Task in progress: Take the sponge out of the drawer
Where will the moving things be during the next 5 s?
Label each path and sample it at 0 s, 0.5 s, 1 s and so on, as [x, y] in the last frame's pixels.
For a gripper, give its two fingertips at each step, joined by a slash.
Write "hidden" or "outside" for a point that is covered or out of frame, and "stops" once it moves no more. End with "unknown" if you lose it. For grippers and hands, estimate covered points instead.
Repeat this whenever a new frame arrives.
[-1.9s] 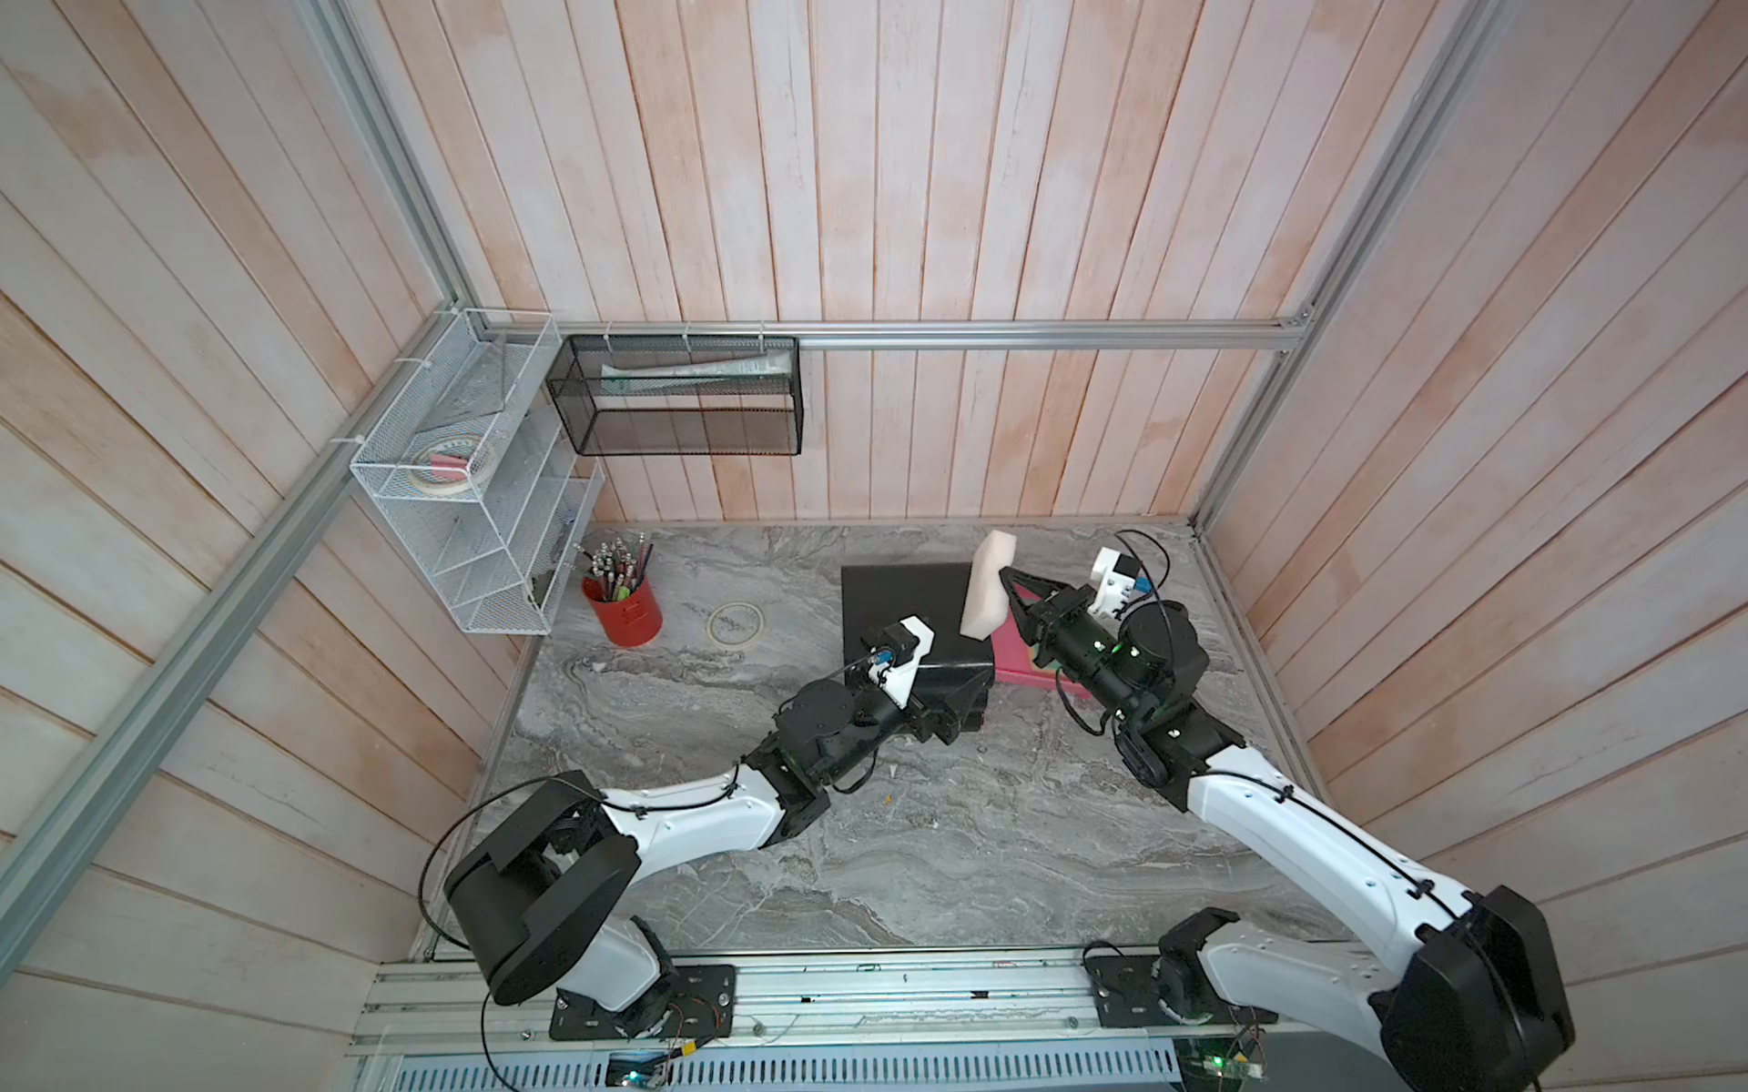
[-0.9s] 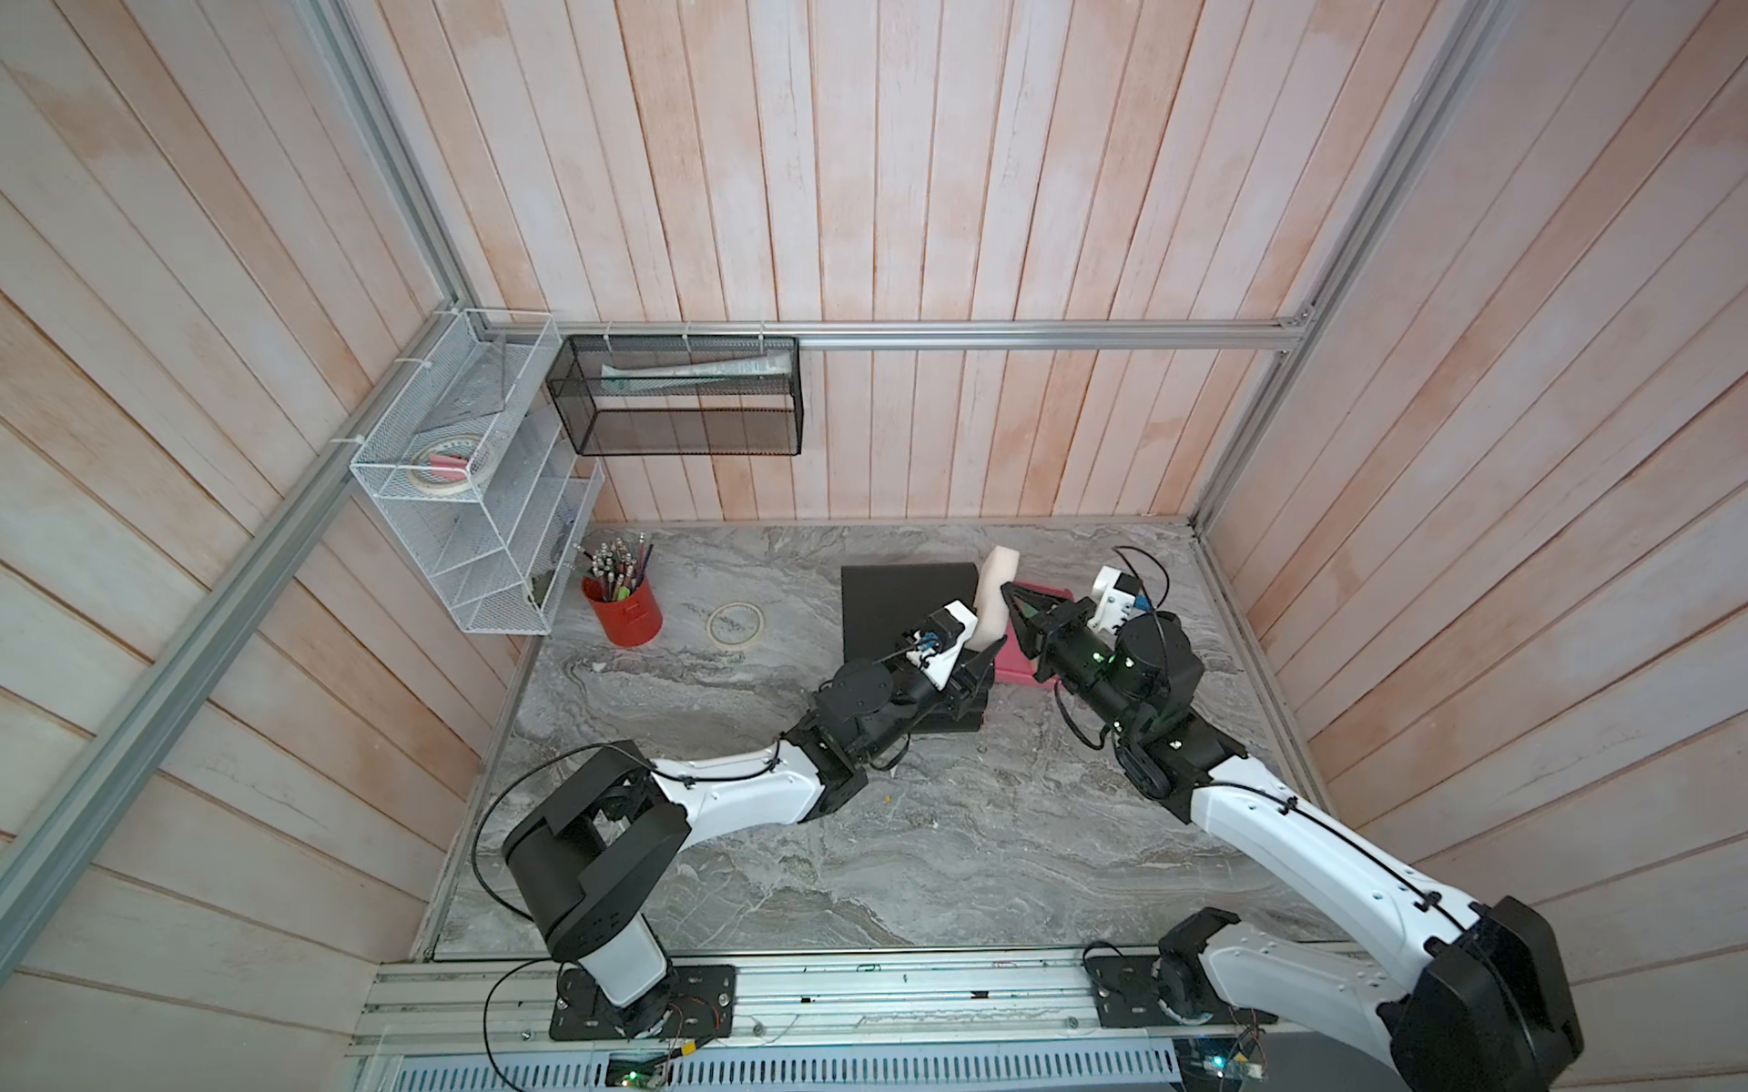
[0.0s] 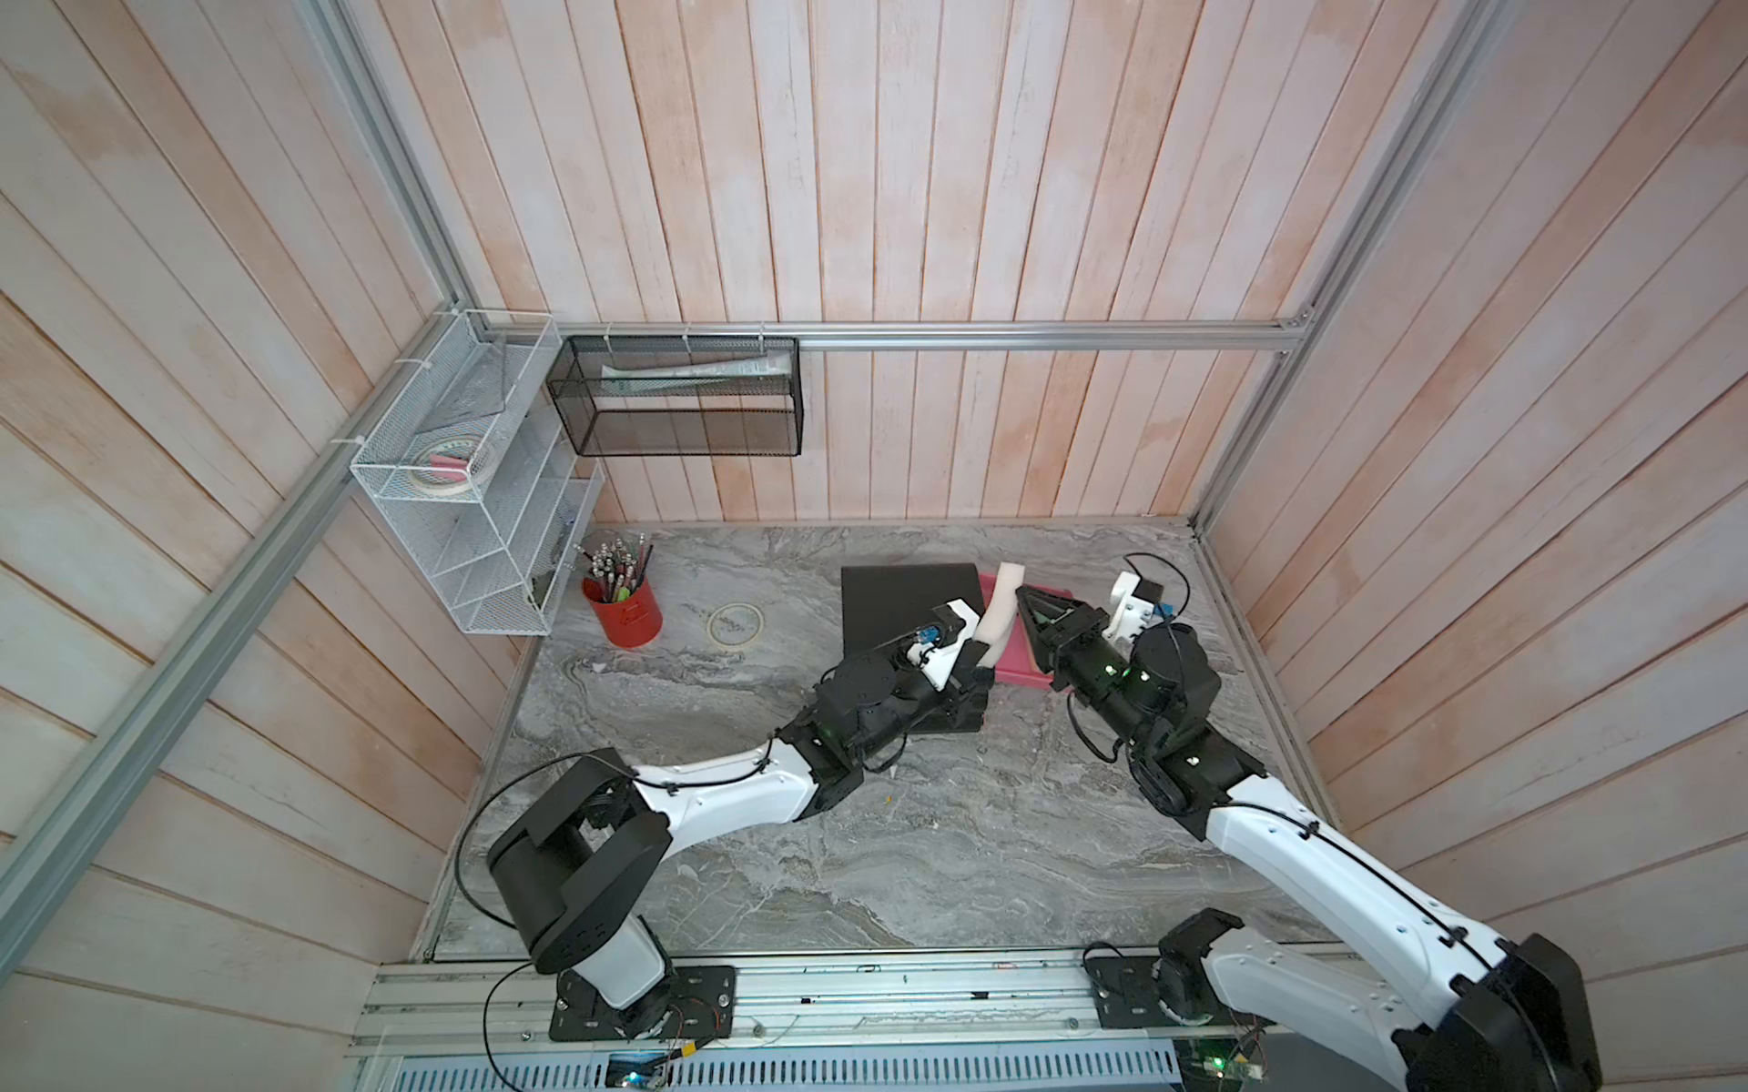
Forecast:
beige sponge: [997, 614] [994, 781] [1010, 808] [1018, 803] stops
green and yellow sponge: hidden [1049, 639] [1049, 639] [1049, 639] [1049, 639] [1049, 639] [1049, 639] [1049, 639] [1049, 639] [1048, 632] [1044, 596]
robot's left gripper: [993, 634]/[995, 636] [985, 787]/[986, 788] [995, 821]/[997, 822] [981, 800]/[996, 807] [970, 777]/[999, 791] [944, 771]/[995, 804] [900, 818]/[929, 871] [899, 781]/[934, 832] [887, 777]/[928, 821] [880, 774]/[923, 816] [902, 716]/[963, 758]
robot's right gripper: [1022, 587]/[1022, 598] [1158, 573]/[1177, 592] [1131, 584]/[1158, 602] [1130, 593]/[1159, 612] [1133, 595]/[1164, 615] [1100, 584]/[1148, 606] [1059, 565]/[1114, 581] [1027, 599]/[1071, 603] [1018, 598]/[1049, 598] [1029, 601]/[1032, 601] [1060, 538]/[1061, 539]

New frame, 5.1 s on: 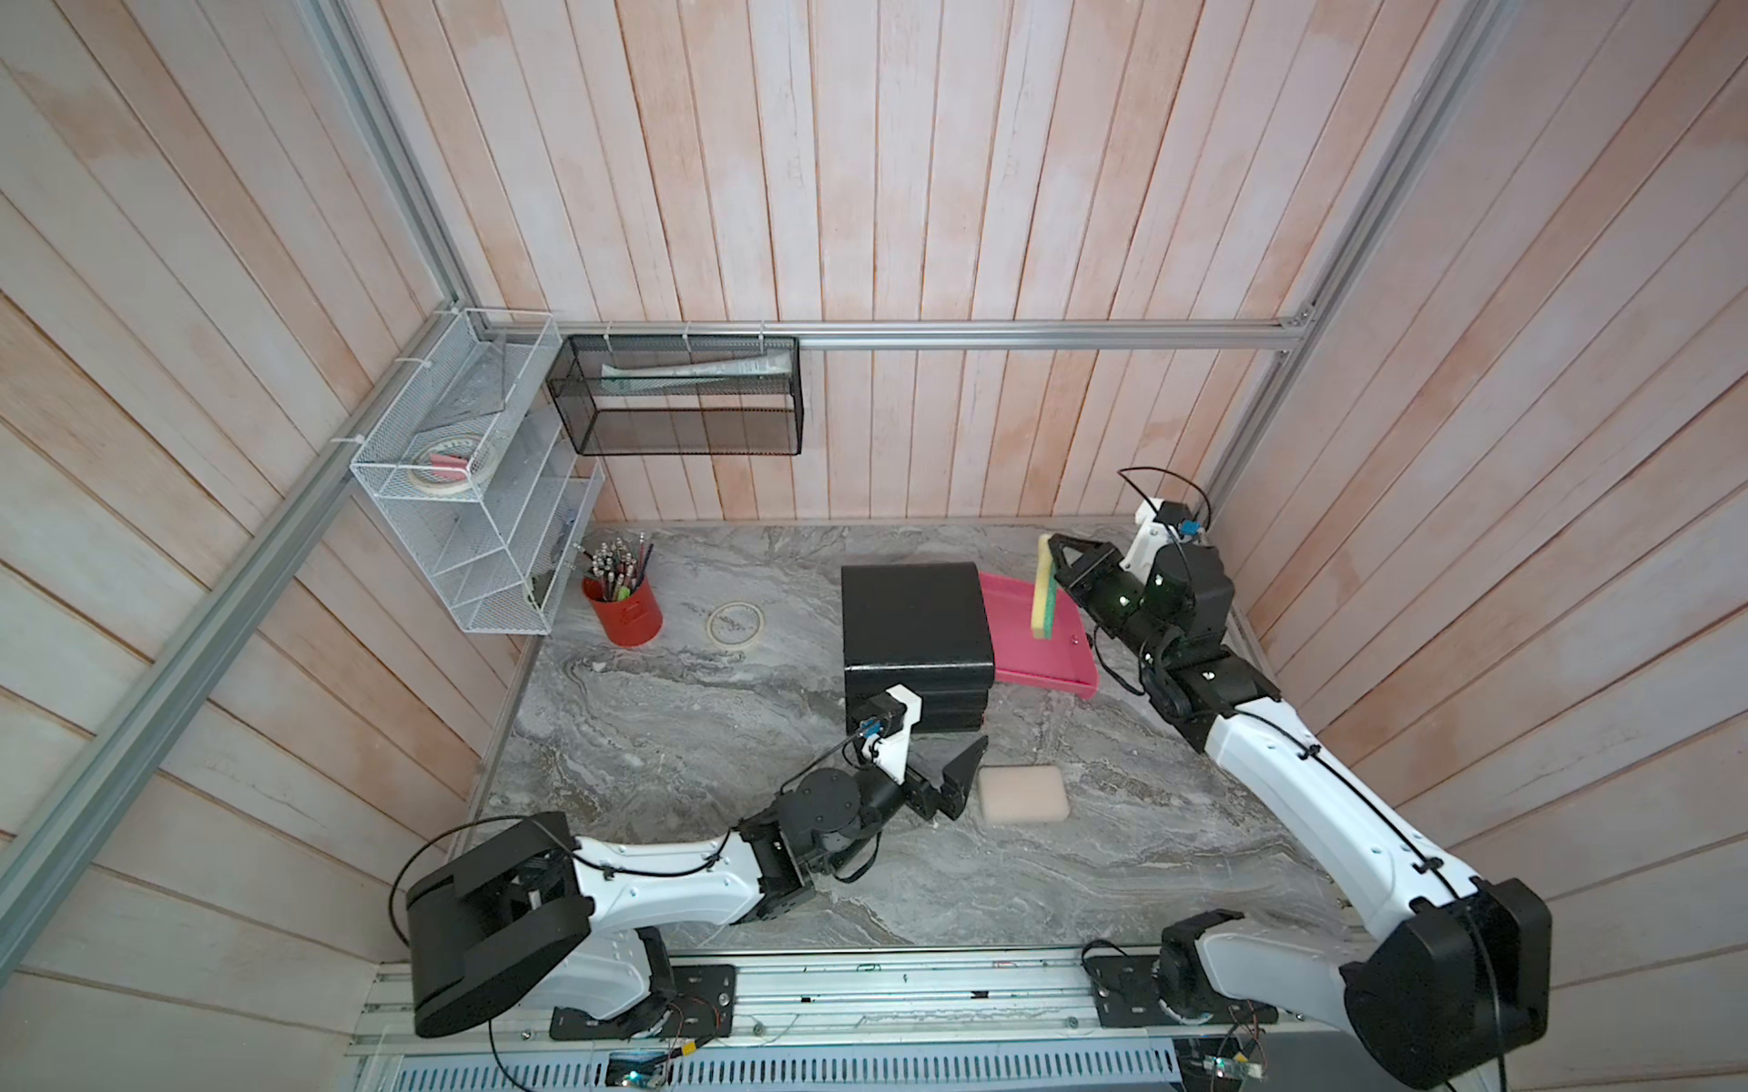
green and yellow sponge: [1043, 587] [1025, 614] [1010, 625] [990, 630] [944, 726] [913, 800] [927, 800] stops
robot's left gripper: [921, 696]/[985, 740] [976, 645]/[1042, 683] [1007, 651]/[1019, 658] [983, 663]/[986, 665] [917, 784]/[919, 785] [906, 811]/[907, 811] [905, 807]/[907, 808] [893, 798]/[906, 802] [875, 790]/[903, 799] [887, 797]/[910, 809] [875, 783]/[911, 804]
robot's right gripper: [1052, 539]/[1053, 540] [1030, 571]/[1030, 572] [1031, 578]/[1031, 580] [1064, 559]/[1072, 581] [1118, 570]/[1138, 593] [1114, 577]/[1136, 601] [1124, 587]/[1146, 612] [1121, 588]/[1144, 614] [1117, 592]/[1146, 620] [1131, 592]/[1161, 622] [1120, 602]/[1160, 636]

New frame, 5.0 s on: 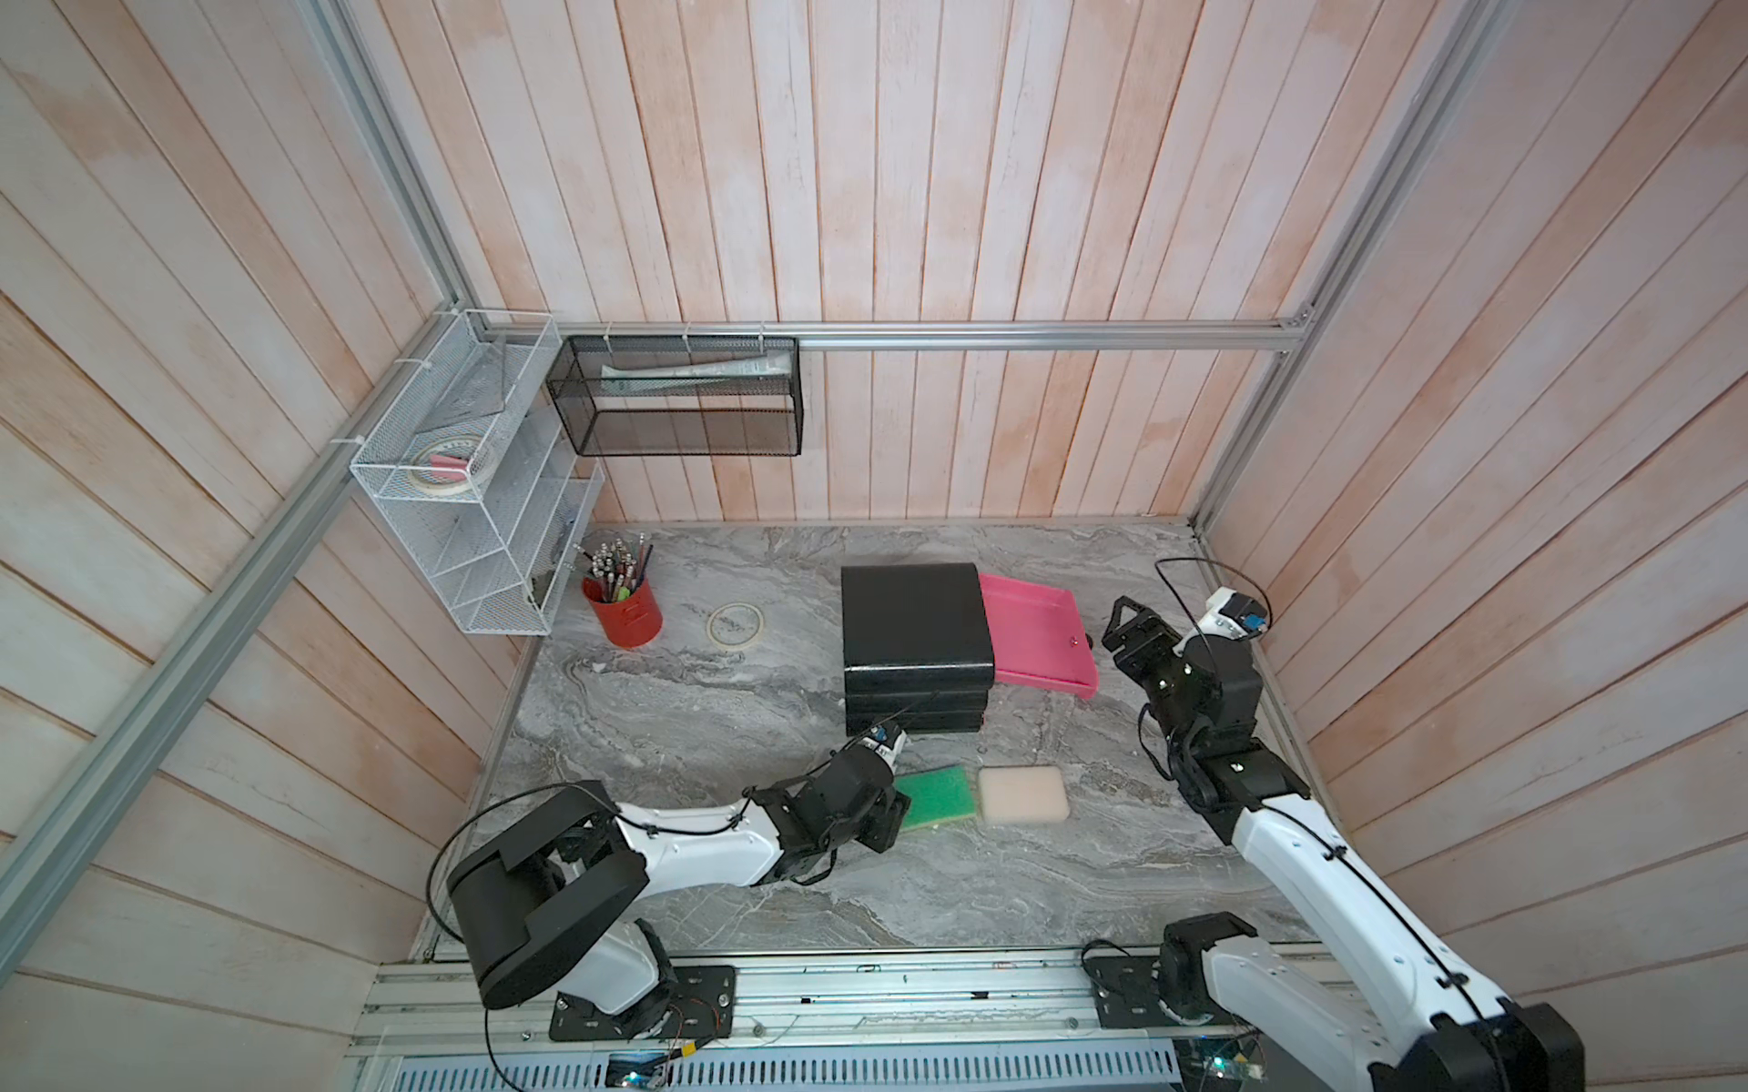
pink drawer: [1035, 633] [1035, 633] [1012, 627] [988, 614] [973, 601] hidden hidden hidden hidden hidden hidden
robot's left gripper: [874, 785]/[909, 804] [854, 724]/[909, 754] [800, 656]/[862, 666] [824, 656]/[878, 670] [825, 646]/[878, 659] [841, 649]/[891, 667] [839, 641]/[889, 660] [813, 613]/[866, 623] [822, 620]/[871, 629] stops
robot's right gripper: [1122, 600]/[1161, 634] [1125, 630]/[1161, 664] [1064, 641]/[1094, 666] [1022, 610]/[1049, 630] [1004, 608]/[1032, 626] [948, 593]/[974, 603] [955, 592]/[984, 602] [945, 615]/[976, 622] [931, 628]/[965, 633] [943, 635]/[978, 642] [1041, 603]/[1084, 621]

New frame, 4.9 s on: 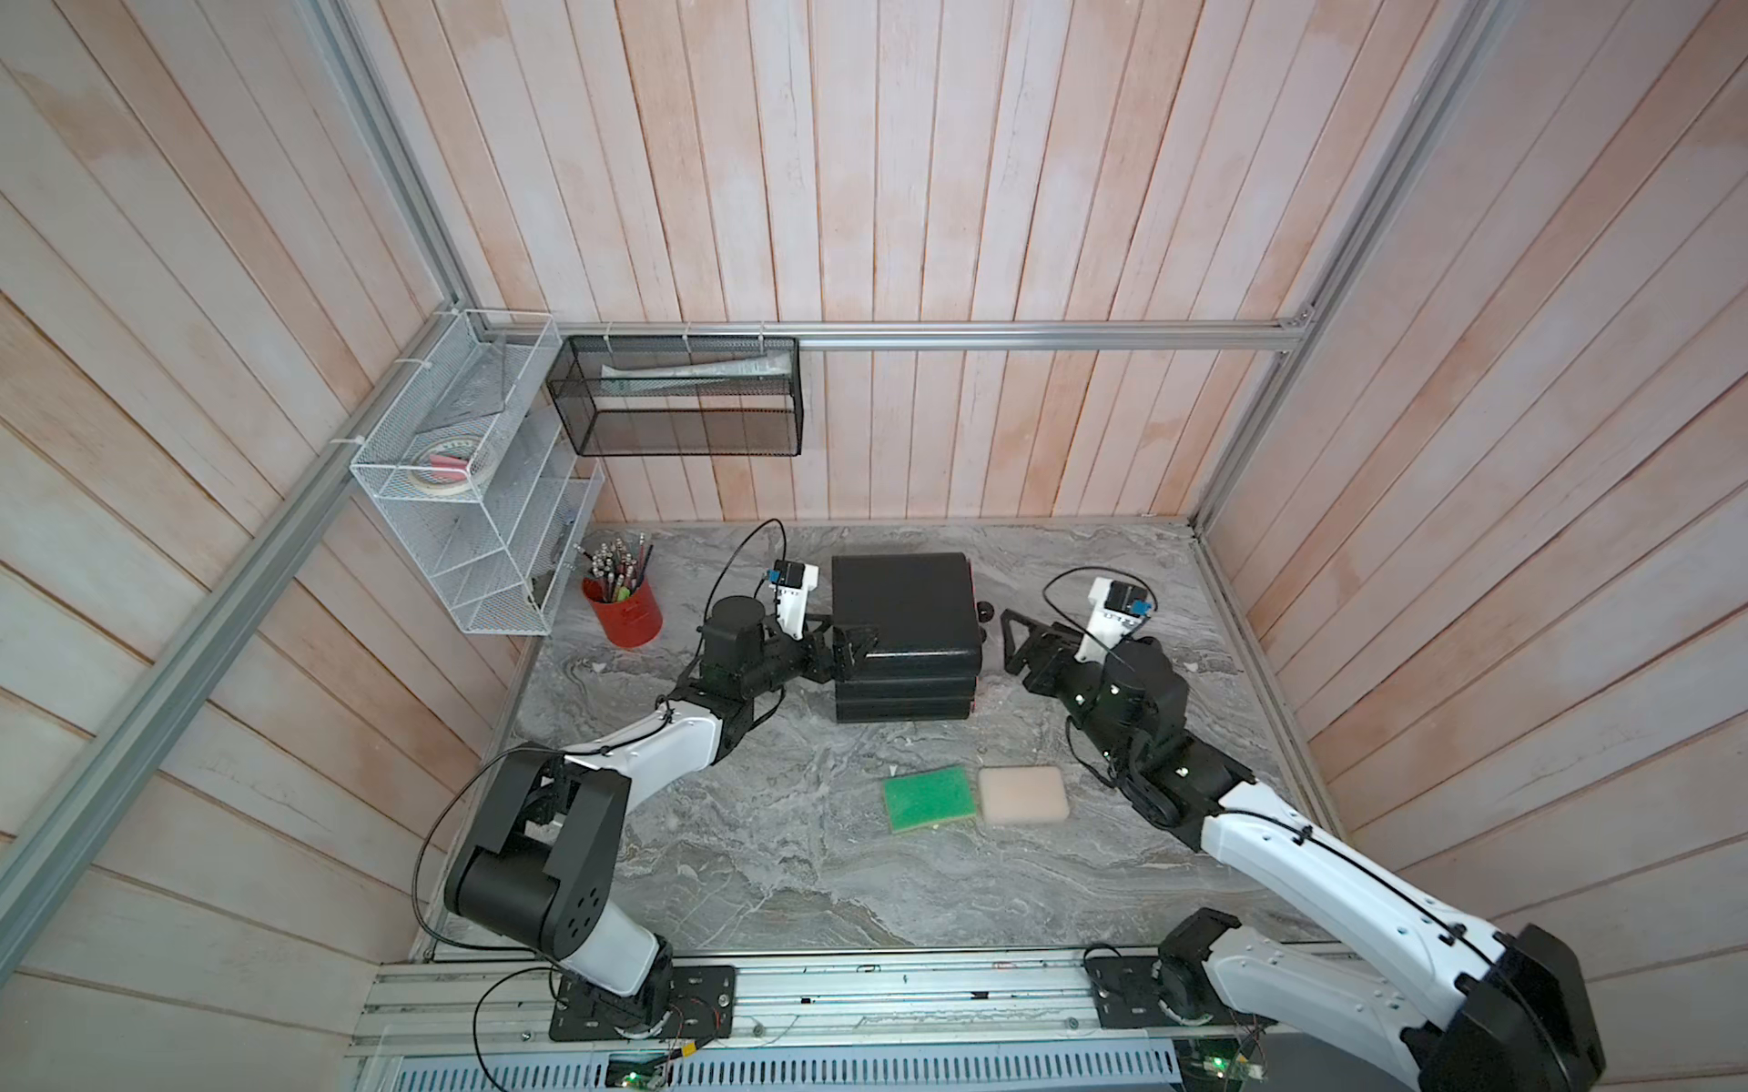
pink drawer: hidden hidden hidden hidden hidden hidden hidden [965, 637] [981, 640] [1008, 642] [1020, 644]
yellow sponge: hidden hidden hidden hidden hidden hidden hidden [983, 640] [999, 644] [1025, 644] [1039, 647]
robot's left gripper: [833, 619]/[879, 631] [832, 623]/[876, 637] [834, 629]/[874, 641] [828, 650]/[868, 664] stops
robot's right gripper: [1006, 612]/[1052, 626] [1035, 639]/[1051, 659] [991, 629]/[994, 643] [992, 628]/[998, 641] [981, 638]/[986, 651] [969, 626]/[972, 638] [970, 628]/[972, 635] [1019, 626]/[1022, 635] [1026, 636]/[1030, 645] [1066, 641]/[1067, 650] [1073, 634]/[1075, 643]

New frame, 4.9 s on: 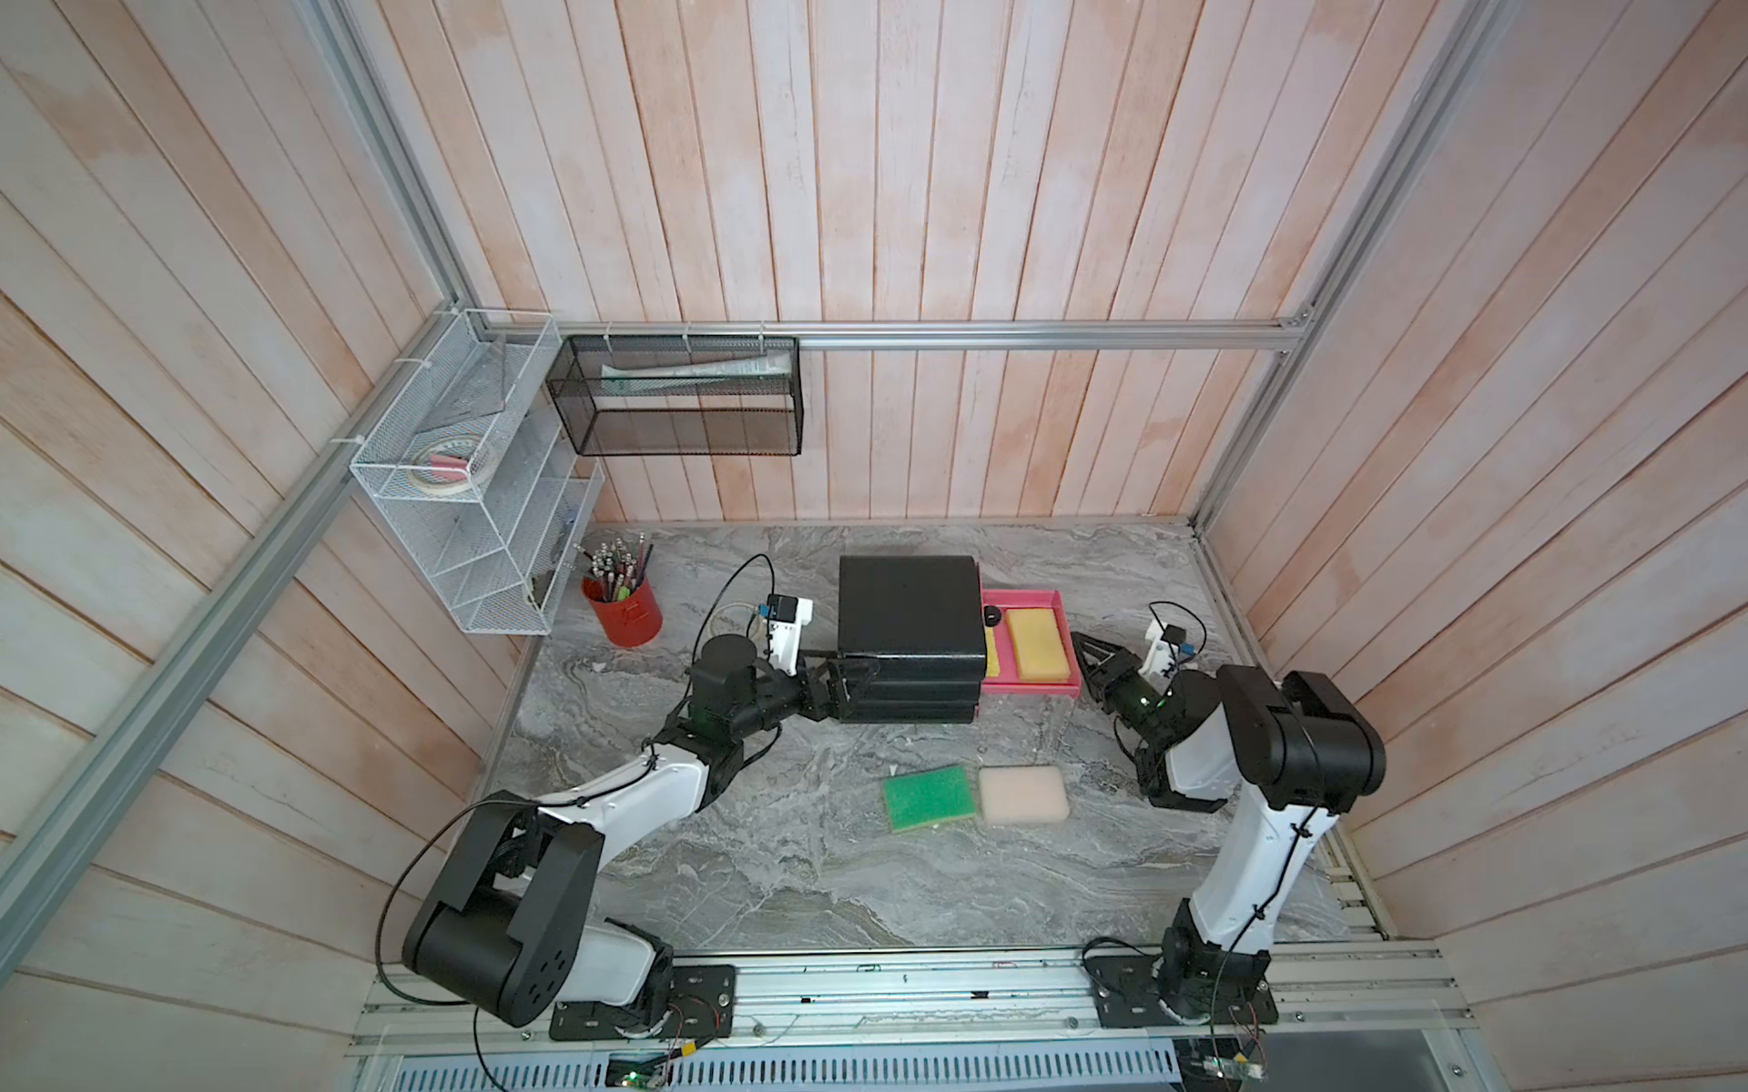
yellow sponge: [1038, 644] [1043, 658] [1043, 658] [1043, 658] [1043, 658] [1043, 658] [1045, 648] [1035, 642] [995, 655] [981, 662] [983, 668]
robot's left gripper: [838, 656]/[878, 666] [822, 643]/[867, 655] [812, 663]/[859, 676] [812, 672]/[859, 684] [811, 674]/[858, 686] [810, 676]/[857, 688] [813, 675]/[859, 689] [882, 704]/[935, 738] [935, 703]/[991, 747] [960, 685]/[1011, 723] [963, 679]/[1003, 706]
robot's right gripper: [1072, 637]/[1073, 646] [1086, 635]/[1098, 654] [1074, 617]/[1100, 629] [1022, 638]/[1048, 644] [1018, 646]/[1042, 650] [1026, 644]/[1031, 644] [1055, 613]/[1058, 614] [1039, 633]/[1040, 634] [998, 647]/[998, 648] [988, 652]/[988, 653] [991, 661]/[991, 661]

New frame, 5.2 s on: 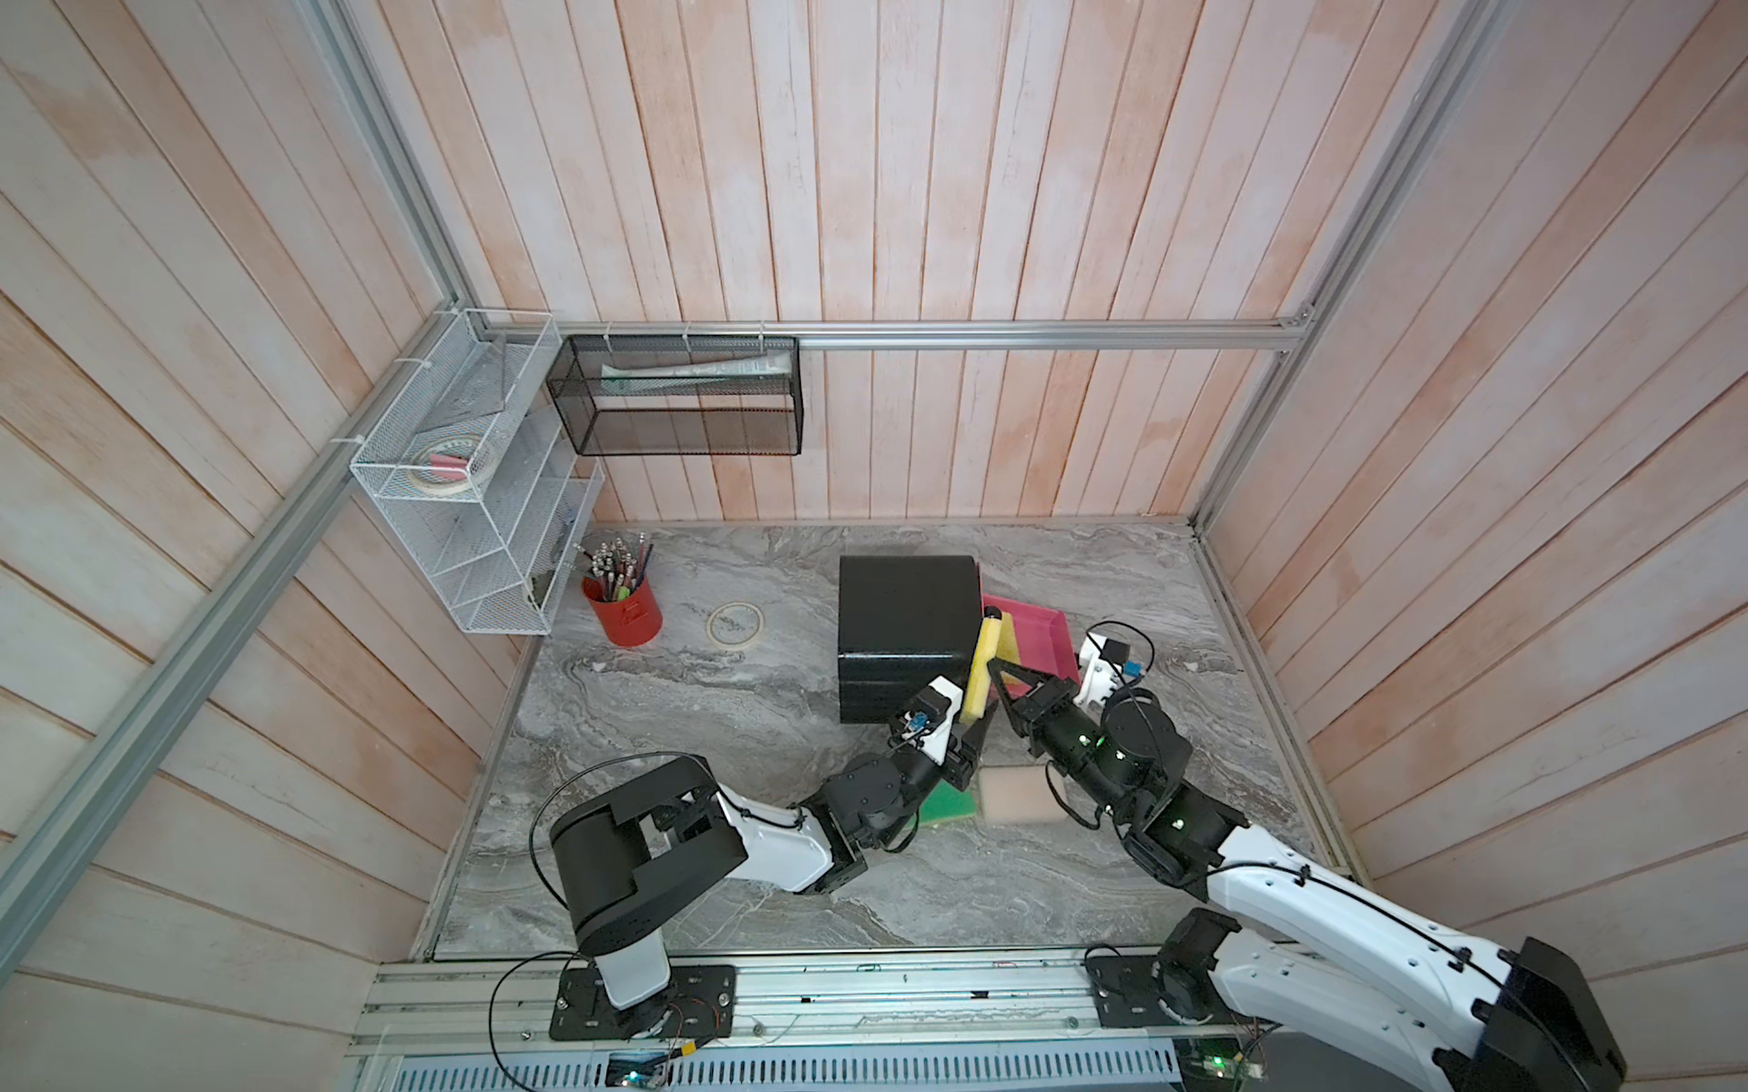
yellow sponge: [983, 669] [970, 672] [893, 625] [877, 726] [871, 767] [874, 772] [856, 805] [848, 815] [849, 805] stops
robot's left gripper: [961, 680]/[994, 702] [968, 693]/[970, 694] [891, 651]/[893, 653] [870, 740]/[872, 741] [865, 781]/[867, 781] [870, 781]/[871, 782] [841, 824]/[843, 824] [828, 834]/[830, 834] [816, 813]/[829, 816] [784, 800]/[831, 812] [763, 792]/[825, 806]
robot's right gripper: [991, 662]/[992, 663] [982, 658]/[982, 665] [1035, 620]/[1048, 637] [1018, 625]/[1046, 639] [1007, 636]/[1042, 647] [945, 725]/[974, 711] [945, 728]/[975, 714] [952, 730]/[982, 716] stops

